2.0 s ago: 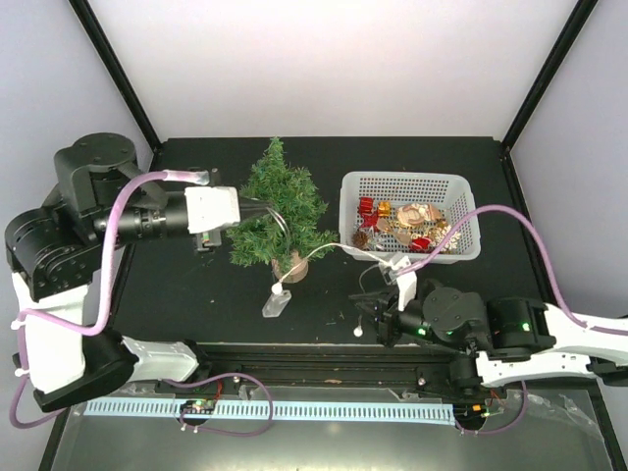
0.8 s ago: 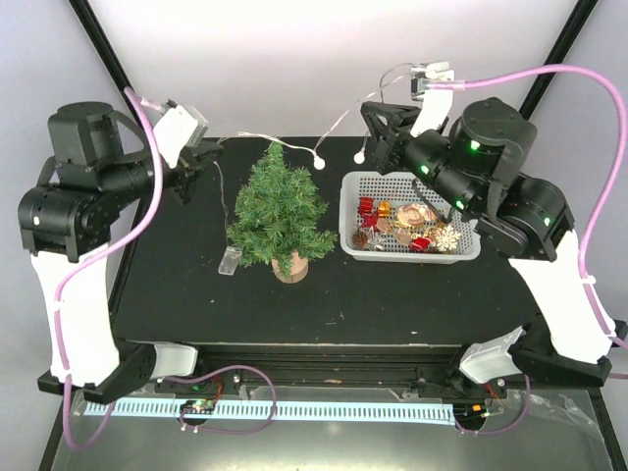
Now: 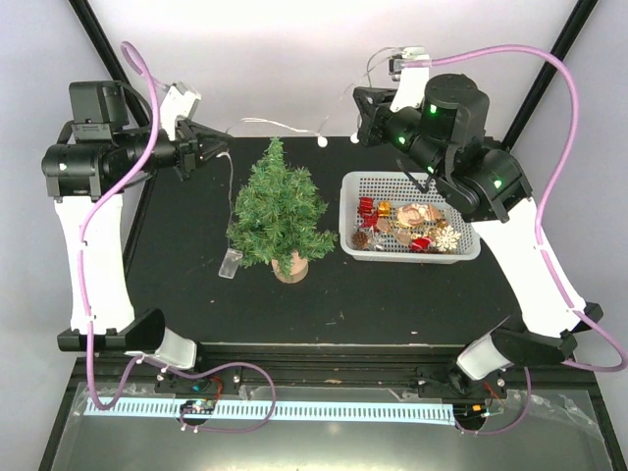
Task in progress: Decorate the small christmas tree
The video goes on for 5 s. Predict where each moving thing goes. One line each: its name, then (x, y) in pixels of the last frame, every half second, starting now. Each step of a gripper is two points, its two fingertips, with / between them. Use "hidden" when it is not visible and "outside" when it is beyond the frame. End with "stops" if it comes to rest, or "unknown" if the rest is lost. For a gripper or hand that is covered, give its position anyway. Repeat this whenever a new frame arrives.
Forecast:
white bulb string lights with battery box: (290, 149) (290, 149) (292, 147) (296, 152) (300, 158) (303, 169) (306, 184) (309, 196) (308, 208) (300, 223) (295, 234)
robot's left gripper: (231, 141)/(231, 141) (229, 144)/(229, 144) (236, 150)/(236, 150) (244, 152)/(244, 152) (249, 152)/(249, 152) (252, 152)/(252, 152) (264, 161)/(266, 162) (259, 156)/(267, 159) (225, 131)/(240, 137) (211, 133)/(229, 144) (213, 150)/(230, 178)
robot's right gripper: (358, 92)/(358, 92) (357, 93)/(357, 93) (359, 105)/(359, 105) (362, 118)/(362, 118) (376, 136)/(376, 136) (382, 147)/(382, 147) (390, 161)/(390, 161) (400, 173)/(400, 173) (401, 212)/(401, 212) (363, 243)/(363, 243) (324, 280)/(324, 280)

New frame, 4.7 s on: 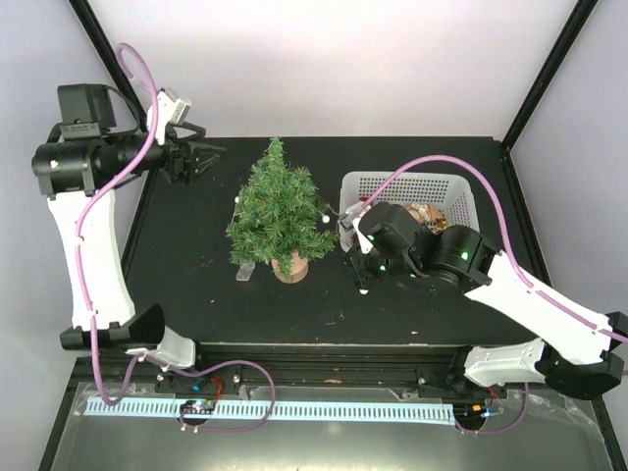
white bulb string lights with battery box: (296, 231) (294, 238) (295, 239) (297, 238) (299, 234) (301, 232) (304, 229) (306, 227) (301, 229) (288, 220) (277, 211)
robot's left gripper: (205, 134)/(224, 153) (235, 177)/(246, 209) (278, 207)/(280, 243) (312, 210)/(311, 243) (332, 216)/(332, 230) (334, 217)/(334, 218) (328, 210)/(328, 210) (312, 212)/(312, 212) (294, 254)/(294, 254) (273, 233)/(273, 234) (267, 214)/(267, 214)
robot's right gripper: (346, 258)/(346, 258) (323, 286)/(323, 286) (334, 278)/(334, 278) (343, 273)/(343, 273) (351, 268)/(351, 268) (361, 265)/(361, 265) (373, 253)/(373, 253) (383, 245)/(383, 245) (373, 203)/(373, 203) (331, 168)/(331, 168) (306, 136)/(306, 136)

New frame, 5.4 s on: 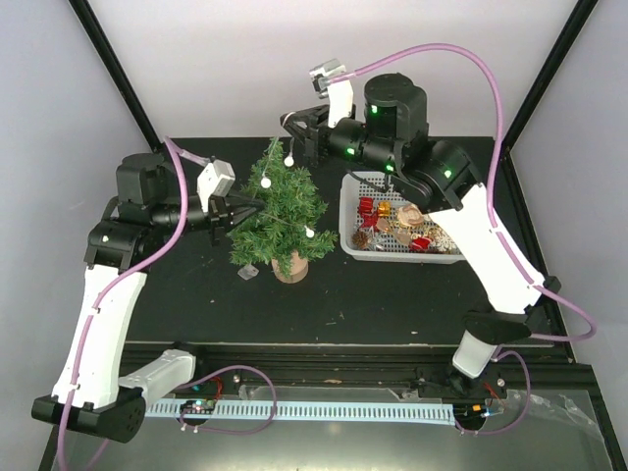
robot's left gripper: (262, 204)/(262, 205) (258, 193)/(258, 193) (254, 192)/(254, 192) (256, 204)/(256, 204) (253, 208)/(253, 208) (253, 209)/(253, 209) (254, 211)/(254, 214) (250, 211)/(253, 220) (235, 212)/(242, 222) (211, 212)/(222, 223) (198, 198)/(212, 209)
robot's right gripper: (284, 119)/(284, 119) (278, 112)/(278, 112) (273, 124)/(273, 124) (279, 137)/(279, 137) (285, 139)/(285, 139) (288, 155)/(288, 155) (291, 155)/(298, 152) (299, 158)/(309, 152) (326, 162)/(337, 157) (369, 205)/(380, 203) (382, 198)/(393, 200)

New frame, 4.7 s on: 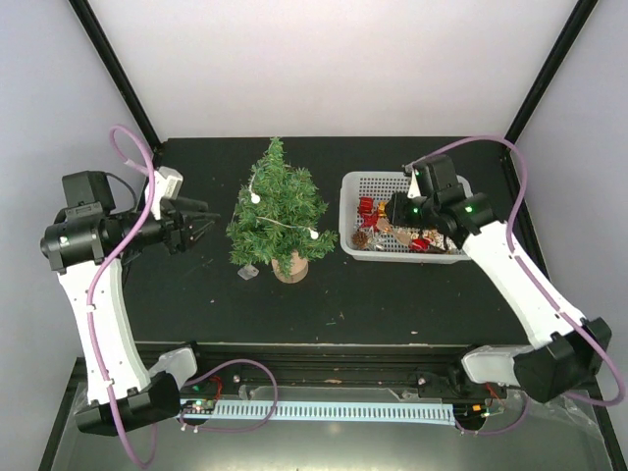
gold gift box ornament: (384, 208) (384, 208) (384, 208) (384, 208) (383, 208) (384, 210) (384, 213) (362, 206) (339, 199) (323, 194) (325, 195)
robot's left gripper: (206, 207)/(218, 218) (196, 201)/(211, 211) (193, 208)/(209, 218) (192, 206)/(208, 215) (192, 206)/(208, 215) (196, 210)/(211, 218) (198, 210)/(212, 218) (199, 209)/(213, 216) (201, 210)/(215, 217) stops
robot's right gripper: (385, 209)/(396, 210) (378, 205)/(388, 207) (379, 203)/(389, 205) (384, 200)/(393, 203) (385, 205)/(394, 208) (383, 206)/(385, 207) (393, 211)/(393, 211) (387, 187)/(387, 187) (338, 193)/(338, 193) (331, 195)/(331, 195) (332, 196)/(332, 196)

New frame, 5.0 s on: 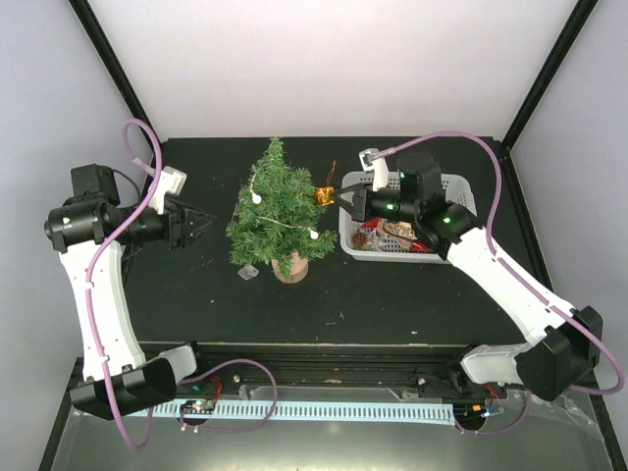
robot's right gripper: (332, 196)/(332, 196) (323, 200)/(323, 200) (310, 208)/(310, 208) (305, 211)/(310, 210) (316, 203)/(328, 200) (363, 183)/(376, 187) (367, 193)/(377, 198) (366, 197)/(373, 201) (368, 198)/(368, 198) (364, 198)/(374, 203) (364, 198)/(374, 203)

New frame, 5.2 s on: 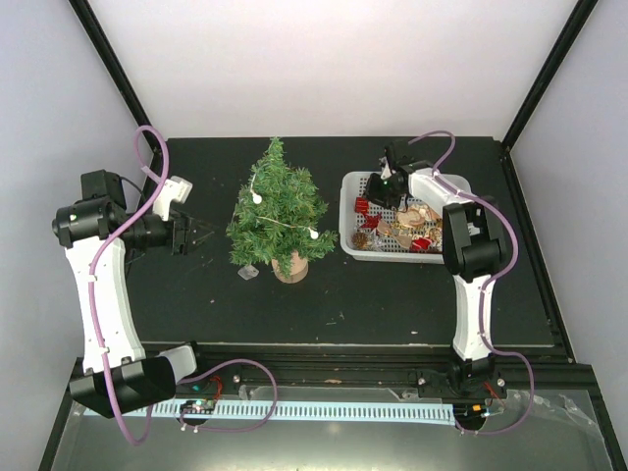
red gift box ornament: (361, 205) (361, 205) (362, 205) (362, 205) (362, 205) (362, 205) (361, 202) (366, 194) (352, 212) (331, 249) (299, 260)
robot's right gripper: (364, 197)/(372, 201) (361, 198)/(370, 202) (365, 215)/(374, 219) (366, 216)/(373, 221) (368, 204)/(374, 211) (364, 201)/(369, 208) (362, 205)/(363, 206) (367, 203)/(367, 203) (374, 205)/(374, 205) (337, 259)/(337, 259) (309, 263)/(309, 263)

